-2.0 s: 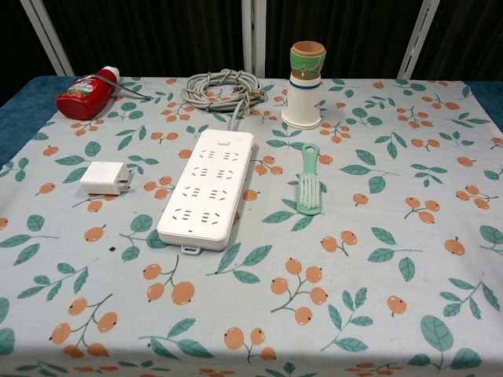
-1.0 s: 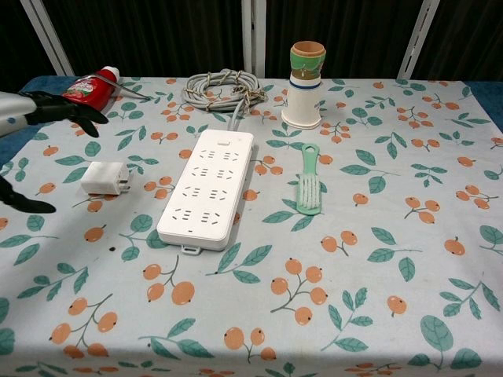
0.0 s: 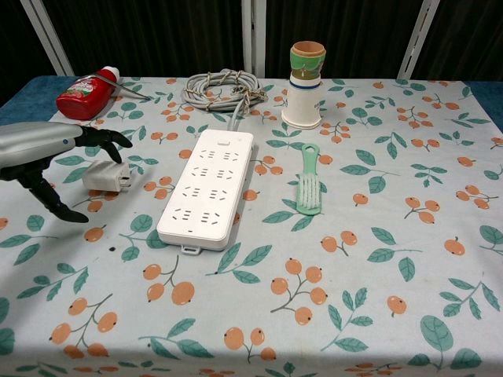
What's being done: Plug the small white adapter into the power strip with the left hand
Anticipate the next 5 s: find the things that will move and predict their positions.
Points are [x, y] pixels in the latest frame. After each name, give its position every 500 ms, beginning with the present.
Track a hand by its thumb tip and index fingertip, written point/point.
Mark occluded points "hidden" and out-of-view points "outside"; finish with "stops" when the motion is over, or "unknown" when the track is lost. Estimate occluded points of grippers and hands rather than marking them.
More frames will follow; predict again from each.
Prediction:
small white adapter: [106, 176] [94, 174] [94, 174] [94, 174] [94, 174] [90, 171] [75, 166] [85, 173] [90, 173] [96, 176] [96, 176]
left robot hand: [86, 220]/[130, 145] [86, 216]/[127, 146] [88, 201]/[123, 136] [84, 196]/[98, 159] [90, 192]/[97, 160] [94, 182]/[91, 158] [72, 178]/[80, 154] [79, 185]/[90, 161] [83, 185]/[102, 163] [82, 196]/[112, 165] [91, 180]/[110, 145]

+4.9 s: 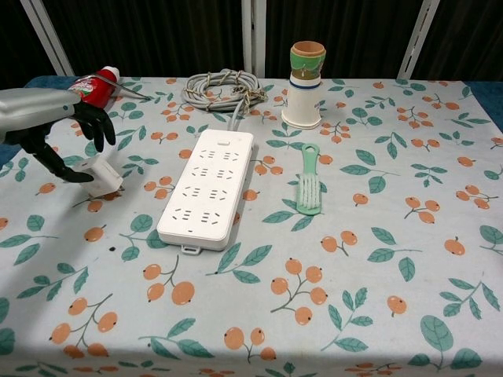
small white adapter: [96, 176] [96, 176] [96, 176] [94, 166] [139, 142] [174, 143] [196, 149] [193, 150] [193, 152] [191, 154] [186, 153]
left robot hand: [91, 178]/[112, 143] [90, 188]/[103, 152] [91, 185]/[100, 157] [92, 173]/[93, 148] [136, 149]/[143, 123] [174, 148]/[182, 125] [195, 156]/[205, 132] [193, 157]/[204, 133] [193, 159]/[204, 135] [189, 161]/[201, 137] [185, 161]/[197, 136]

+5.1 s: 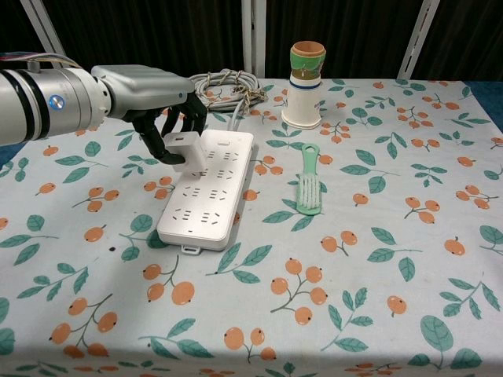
small white adapter: [186, 152] [189, 155] [192, 157] stops
left robot hand: [184, 160]/[196, 136] [188, 164]/[202, 140] [192, 167]/[207, 144] [189, 175]/[221, 136] [207, 157]/[231, 121] [230, 98]/[227, 96] [241, 66]/[230, 85] [245, 75]/[235, 94] [249, 84]/[239, 103] [251, 89]/[241, 107] [209, 8]/[204, 30]

